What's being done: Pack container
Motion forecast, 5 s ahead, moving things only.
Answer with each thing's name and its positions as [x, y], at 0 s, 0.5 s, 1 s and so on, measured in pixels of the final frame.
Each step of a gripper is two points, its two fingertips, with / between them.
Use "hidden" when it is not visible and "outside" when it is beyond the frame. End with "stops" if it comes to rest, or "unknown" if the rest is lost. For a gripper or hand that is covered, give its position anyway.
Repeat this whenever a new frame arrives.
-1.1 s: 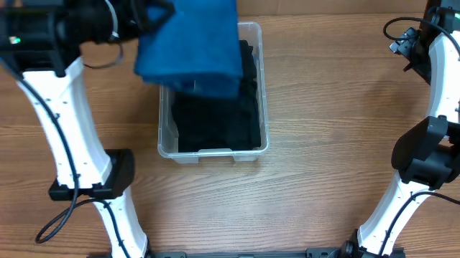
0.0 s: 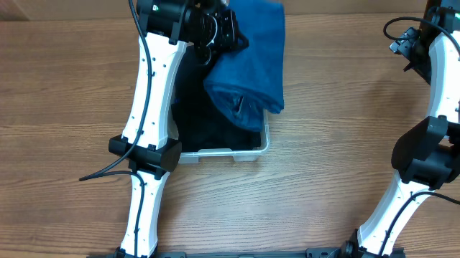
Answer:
folded blue jeans: [246, 62] [233, 71] [219, 81] [211, 87] stops
robot's left gripper: [243, 43]/[246, 42] [219, 55]/[254, 44] [204, 47]/[205, 46] [212, 59]/[212, 59] [224, 35]/[224, 35] [226, 49]/[227, 49] [186, 58]/[186, 58] [192, 45]/[193, 45] [218, 57]/[221, 57] [170, 28]/[210, 25] [120, 59]/[176, 61]

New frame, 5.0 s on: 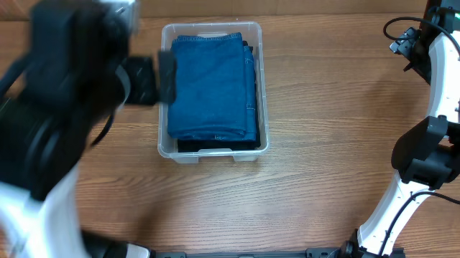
robot's left gripper: [120, 59]/[176, 61] [116, 123]/[171, 124] [150, 100]/[194, 114] [127, 137]/[169, 145] [117, 144]/[160, 149] [122, 149]/[163, 154] stops
robot's right gripper: [403, 55]/[430, 78] [403, 55]/[430, 78] [403, 55]/[430, 78] [403, 55]/[430, 78] [403, 55]/[430, 78] [403, 55]/[430, 78] [403, 55]/[430, 78] [404, 22]/[437, 49] [384, 55]/[420, 80] [348, 128]/[383, 133] [338, 139]/[376, 138]

